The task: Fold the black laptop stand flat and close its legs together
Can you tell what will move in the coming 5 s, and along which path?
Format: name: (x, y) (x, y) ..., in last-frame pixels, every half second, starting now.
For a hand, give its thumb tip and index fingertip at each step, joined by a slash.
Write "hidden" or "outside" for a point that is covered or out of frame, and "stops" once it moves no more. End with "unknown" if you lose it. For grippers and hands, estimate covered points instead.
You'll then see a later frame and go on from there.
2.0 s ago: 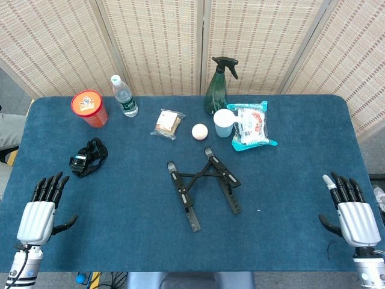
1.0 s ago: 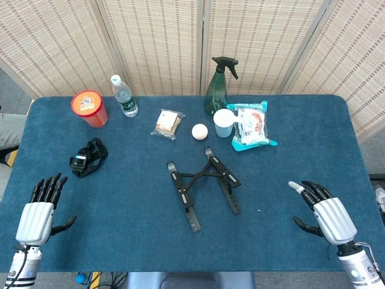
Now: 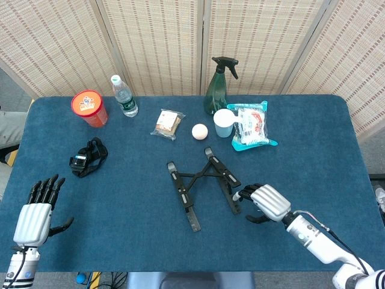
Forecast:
black laptop stand: (203, 187) (203, 186) (203, 183) (201, 177) stops
left robot hand: (73, 217)/(64, 178) (71, 218)/(62, 179) (69, 218)/(60, 179) (67, 219)/(58, 180) (69, 219)/(59, 180) (70, 220)/(60, 181) (67, 221)/(57, 182) stops
right robot hand: (246, 217)/(235, 199) (229, 200)/(219, 185) (218, 186)/(206, 167) (212, 174)/(199, 154) (215, 177)/(202, 155) (219, 183)/(206, 162) (213, 181)/(201, 161) (212, 178)/(201, 159) (213, 178)/(201, 159) (209, 188)/(194, 166) (194, 199)/(175, 173)

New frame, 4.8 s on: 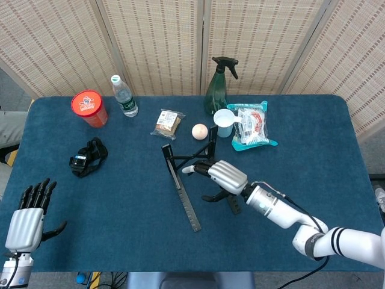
black laptop stand: (200, 175) (200, 175) (200, 175) (200, 175) (200, 174) (199, 174) (199, 174) (199, 174) (199, 174) (201, 178) (202, 186)
left robot hand: (66, 221)/(56, 182) (64, 222)/(54, 183) (63, 223)/(53, 184) (63, 223)/(52, 184) (62, 223)/(51, 184) (61, 223)/(50, 184) (65, 222)/(55, 182) (66, 222)/(55, 183) (66, 222)/(55, 183) (67, 222)/(57, 183) (71, 219)/(63, 179)
right robot hand: (202, 197)/(183, 171) (183, 203)/(163, 176) (169, 206)/(149, 177) (167, 201)/(149, 171) (166, 197)/(149, 168) (172, 197)/(153, 165) (200, 175)/(184, 134) (211, 159)/(203, 115) (208, 153)/(205, 111) (210, 163)/(204, 122) (231, 178)/(221, 133)

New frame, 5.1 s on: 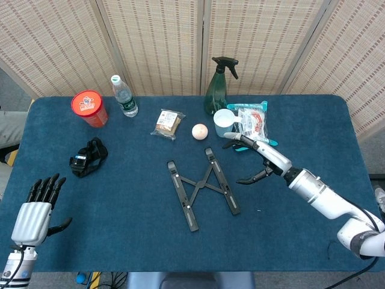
black laptop stand: (202, 188) (202, 188) (202, 188) (202, 188) (202, 188) (196, 186) (189, 186) (187, 186) stops
left robot hand: (72, 218)/(65, 178) (91, 200)/(94, 161) (115, 188)/(124, 152) (128, 187)/(138, 152) (138, 187)/(149, 153) (138, 186)/(148, 152) (142, 184)/(151, 151) (151, 183)/(161, 151) (156, 182)/(166, 151) (157, 183)/(167, 151) (159, 184)/(168, 152)
right robot hand: (236, 181)/(225, 135) (244, 191)/(226, 150) (241, 199)/(215, 169) (235, 200)/(213, 172) (230, 202)/(210, 176) (222, 202)/(200, 177) (216, 202)/(192, 178) (215, 202)/(191, 178) (214, 203)/(190, 180) (212, 204)/(186, 182) (208, 203)/(181, 182)

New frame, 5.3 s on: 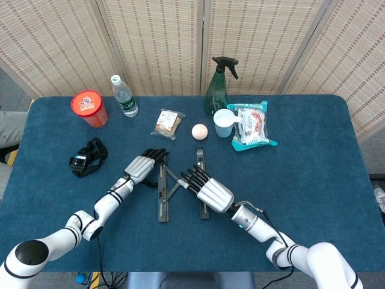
black laptop stand: (183, 185) (179, 184) (178, 186) (178, 186) (178, 186) (178, 186) (177, 186) stops
left robot hand: (160, 184)/(169, 153) (162, 186)/(172, 154) (161, 185)/(171, 153) (142, 178)/(149, 144) (131, 175)/(136, 141) (128, 175)/(131, 141) stops
right robot hand: (205, 202)/(179, 181) (196, 201)/(170, 179) (192, 203)/(164, 182) (193, 205)/(164, 190) (191, 206)/(161, 200) (190, 206)/(158, 204) (188, 205)/(156, 203) (186, 203)/(155, 201) (183, 202)/(157, 200) (185, 201)/(159, 195) (209, 194)/(181, 172)

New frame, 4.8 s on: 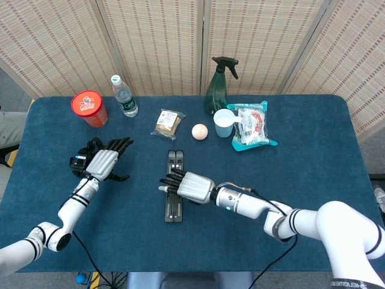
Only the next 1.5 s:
left robot hand: (130, 176)/(134, 141) (119, 177)/(121, 141) (94, 184)/(91, 146) (76, 197)/(69, 160)
right robot hand: (190, 202)/(159, 188) (240, 187)/(218, 155) (290, 194)/(287, 152) (316, 211)/(324, 167)

